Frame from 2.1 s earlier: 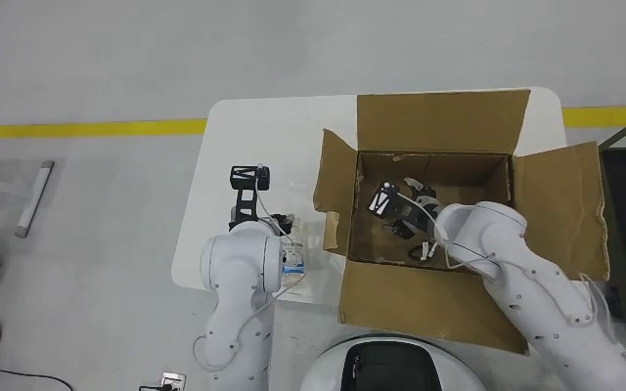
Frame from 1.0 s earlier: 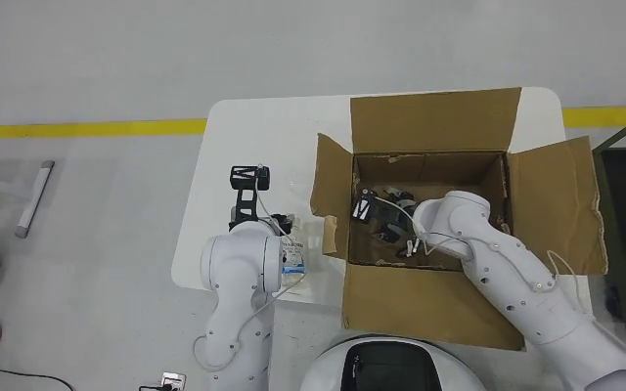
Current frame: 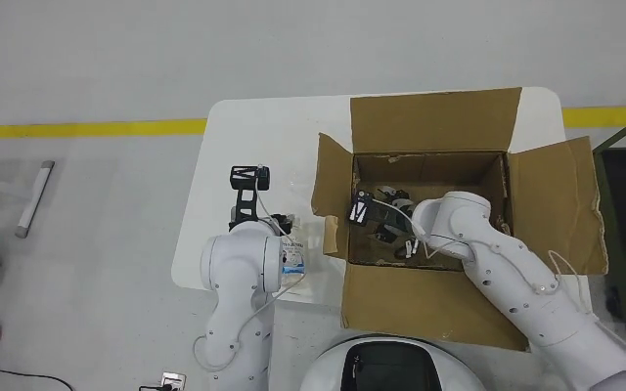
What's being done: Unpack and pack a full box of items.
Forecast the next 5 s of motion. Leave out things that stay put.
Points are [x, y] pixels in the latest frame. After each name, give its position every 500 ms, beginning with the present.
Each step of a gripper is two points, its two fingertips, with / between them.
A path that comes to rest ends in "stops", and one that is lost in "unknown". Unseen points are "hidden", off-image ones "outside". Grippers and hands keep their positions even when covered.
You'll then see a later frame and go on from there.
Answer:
robot's right gripper: [369, 242]/[388, 188] [370, 246]/[388, 193] [384, 237]/[405, 191] [384, 213]/[421, 180] [388, 218]/[427, 185] [371, 211]/[411, 187] [371, 220]/[407, 193] [367, 218]/[398, 194] [368, 217]/[390, 201] [378, 207]/[386, 201] [378, 204]/[387, 197]

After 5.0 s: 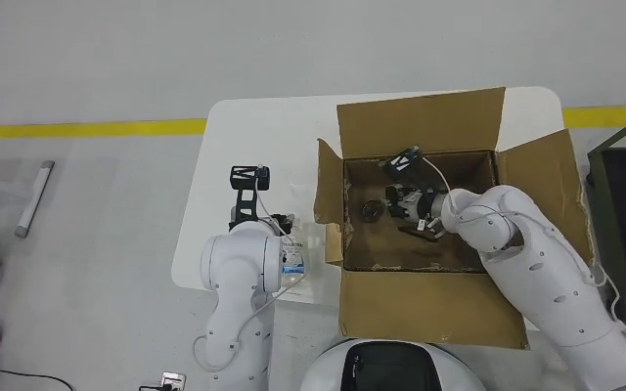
round metal flange: [373, 210] [372, 211] [372, 211] [367, 213] [370, 213] [380, 213] [384, 217] [389, 221] [388, 225] [385, 229] [383, 232]
robot's right gripper: [378, 204]/[387, 197] [360, 221]/[389, 197] [362, 216]/[379, 201] [370, 210]/[371, 209] [370, 211]/[371, 211] [390, 208]/[390, 208] [402, 217]/[402, 217] [388, 235]/[397, 219] [388, 225]/[400, 207] [391, 241]/[412, 200] [390, 244]/[415, 192]

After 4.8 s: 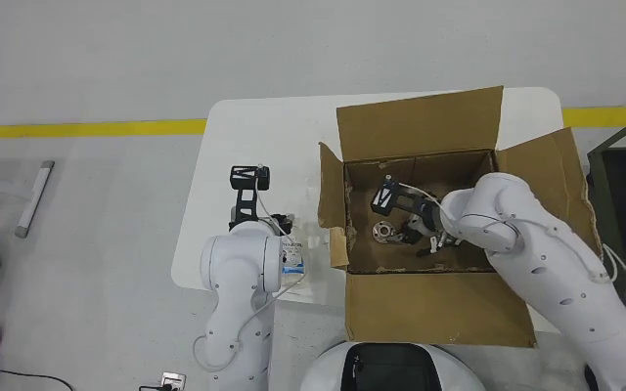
round metal flange: [383, 232] [383, 232] [383, 232] [383, 232] [383, 232] [383, 232] [388, 227] [413, 203] [438, 179] [447, 168] [485, 148]
robot's right gripper: [389, 246]/[414, 195] [382, 243]/[398, 200] [381, 241]/[391, 211] [378, 244]/[385, 217] [376, 246]/[383, 222] [378, 244]/[384, 224] [380, 233]/[382, 226] [385, 209]/[388, 201] [437, 163]/[443, 156] [443, 169]/[449, 162] [467, 149]/[475, 141]

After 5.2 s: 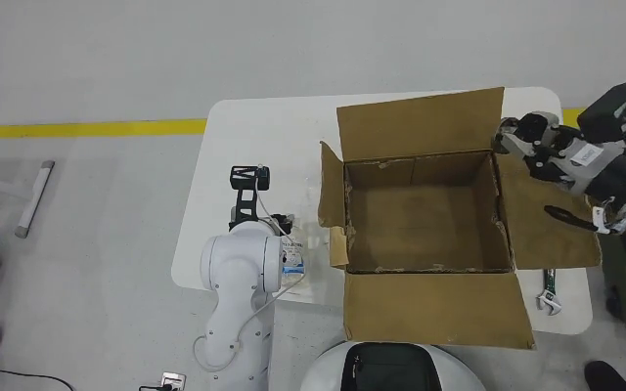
round metal flange: [511, 136] [606, 141] [616, 188] [601, 218] [586, 248] [572, 272] stops
robot's right gripper: [503, 135]/[512, 128] [603, 135]/[616, 130] [616, 183]/outside [583, 236]/[594, 234] [582, 259]/[593, 257] [571, 269]/[582, 268] [564, 267]/[584, 265] [568, 248]/[599, 245] [603, 148]/[604, 148] [495, 182]/[496, 182] [476, 175]/[477, 175]

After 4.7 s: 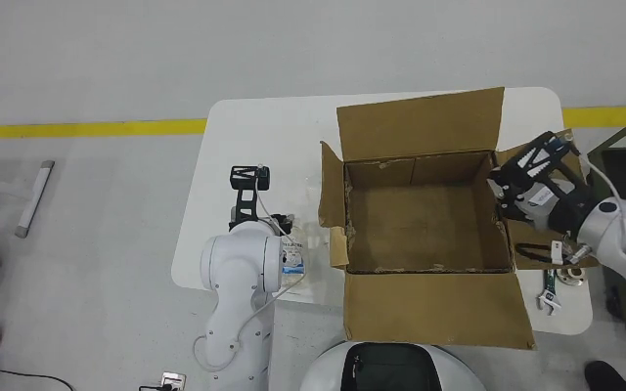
open cardboard box: [434, 215] [434, 215] [434, 215] [434, 215] [434, 215] [434, 215] [434, 215] [434, 215] [431, 215] [422, 216] [413, 217]
clear plastic bottle with blue and white label: [291, 256] [291, 256] [291, 256] [291, 256] [291, 256] [291, 256] [291, 256] [291, 256] [285, 252] [267, 240] [249, 229]
robot's left gripper: [231, 218]/[296, 219] [231, 218]/[296, 219] [231, 218]/[296, 219] [231, 218]/[296, 219] [231, 218]/[296, 219] [238, 223]/[301, 227] [246, 247]/[302, 260] [260, 248]/[315, 257] [264, 251]/[314, 259] [276, 255]/[299, 258] [265, 245]/[289, 246]
robot's right gripper: [486, 182]/[486, 182] [476, 175]/[477, 175] [480, 153]/[481, 153] [584, 123]/[585, 123] [619, 112]/[620, 112] outside outside outside [620, 174]/outside [569, 193]/[600, 193] [552, 192]/[553, 192]

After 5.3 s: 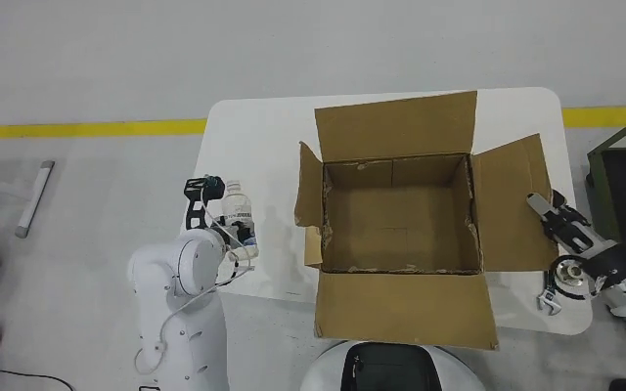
open cardboard box: [408, 217] [396, 216] [389, 215] stops
clear plastic bottle with blue and white label: [239, 222] [240, 171] [288, 149] [365, 184] [374, 216] [365, 214] [361, 220] [358, 228] stops
robot's left gripper: [227, 228]/[253, 225] [215, 175]/[245, 173] [259, 134]/[290, 134] [359, 198]/[387, 203] [363, 216]/[390, 223] [350, 215]/[377, 219] [341, 219]/[371, 223] [323, 207]/[386, 218] [244, 161]/[318, 164] [184, 190]/[253, 176] [183, 190]/[252, 176]
robot's right gripper: [527, 195]/[528, 195] [500, 192]/[514, 195] [558, 179]/[610, 180] [587, 177]/outside [589, 176]/outside [589, 176]/outside [589, 176]/outside [597, 187]/outside [592, 207]/outside [563, 251]/outside [546, 271]/[624, 278]

